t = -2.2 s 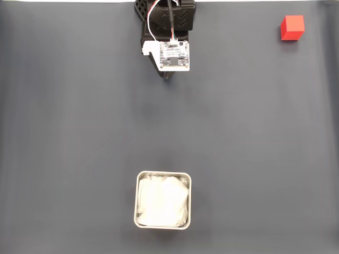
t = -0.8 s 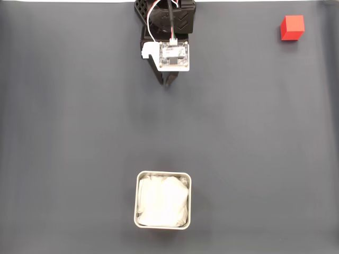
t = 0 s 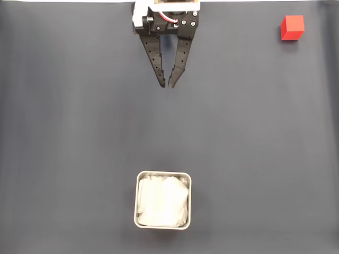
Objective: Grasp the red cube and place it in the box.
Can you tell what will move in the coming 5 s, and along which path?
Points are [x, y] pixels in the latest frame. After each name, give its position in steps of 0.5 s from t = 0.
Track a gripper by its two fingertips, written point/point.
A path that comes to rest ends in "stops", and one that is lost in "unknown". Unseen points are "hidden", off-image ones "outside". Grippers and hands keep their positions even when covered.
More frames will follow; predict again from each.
black robot gripper: [163, 87]/[171, 87] [163, 92]/[171, 93] [172, 93]/[180, 94] [181, 95]/[188, 95] [197, 93]/[203, 93] [220, 87]/[227, 85] [244, 76]/[250, 72] [263, 60]/[268, 55] [276, 42]/[281, 37] [284, 27]/[288, 22] [285, 17]/[288, 14]

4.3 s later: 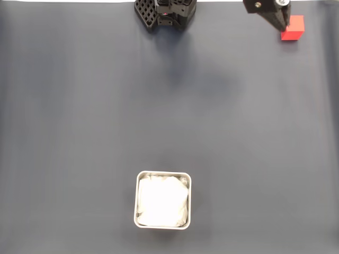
black robot gripper: [283, 31]/[288, 25] [284, 21]/[288, 17] [285, 11]/[289, 8] [287, 1]/[289, 0] [293, 4]/[294, 0] [295, 10]/[296, 0] [294, 17]/[295, 0] [294, 24]/[294, 0] [294, 32]/[293, 0] [292, 36]/[291, 4] [294, 39]/[292, 7]

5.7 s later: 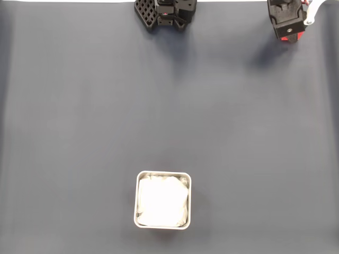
red cube: [292, 28] [292, 28] [292, 28] [293, 30] [294, 31] [298, 40] [300, 54] [300, 72] [292, 94] [277, 115] [249, 138]
black robot gripper: [293, 43]/[292, 11] [292, 40]/[291, 10] [292, 40]/[292, 17] [293, 40]/[293, 21] [294, 41]/[295, 22] [297, 50]/[301, 31] [298, 64]/[305, 44] [294, 83]/[305, 63] [284, 104]/[301, 83] [266, 125]/[288, 105] [235, 146]/[263, 131]

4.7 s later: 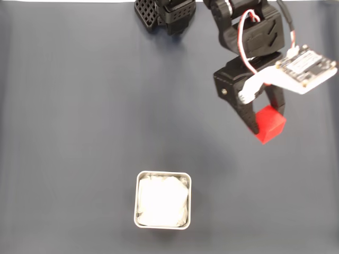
red cube: [269, 124] [238, 147] [213, 170] [187, 193] [172, 198] [165, 200] [163, 200] [161, 205] stops
black robot gripper: [256, 133]/[280, 114] [224, 155]/[253, 142] [199, 175]/[228, 169] [173, 196]/[203, 195] [158, 200]/[188, 202] [150, 201]/[180, 205] [148, 201]/[178, 205] [148, 201]/[207, 196] [148, 201]/[212, 194] [148, 201]/[212, 194] [147, 184]/[156, 186]

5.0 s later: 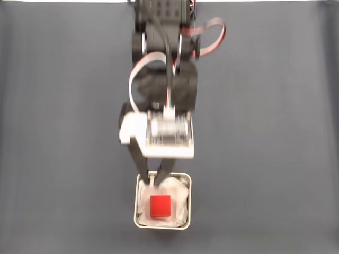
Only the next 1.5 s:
black robot gripper: [147, 184]/[156, 186] [156, 126]/[163, 127] [161, 89]/[166, 90] [162, 76]/[166, 78]

